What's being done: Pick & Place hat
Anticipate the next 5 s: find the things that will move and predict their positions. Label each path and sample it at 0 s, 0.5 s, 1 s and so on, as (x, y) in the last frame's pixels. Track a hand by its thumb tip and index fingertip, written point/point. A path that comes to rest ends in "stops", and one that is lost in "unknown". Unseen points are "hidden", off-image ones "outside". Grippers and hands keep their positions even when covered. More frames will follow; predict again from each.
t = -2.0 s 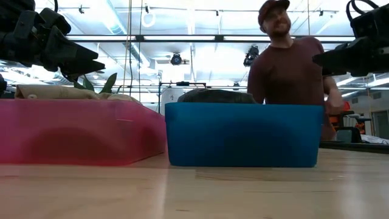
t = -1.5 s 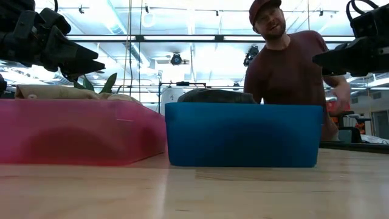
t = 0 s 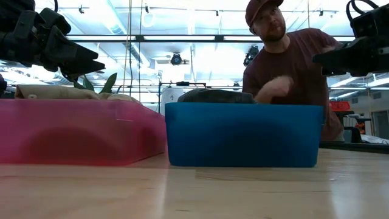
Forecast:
hand on the right: (322, 50)/(318, 57) (331, 84)/(329, 92) (334, 115)/(334, 123) (320, 128)/(320, 135) (320, 130)/(322, 138) outside outside outside outside outside outside

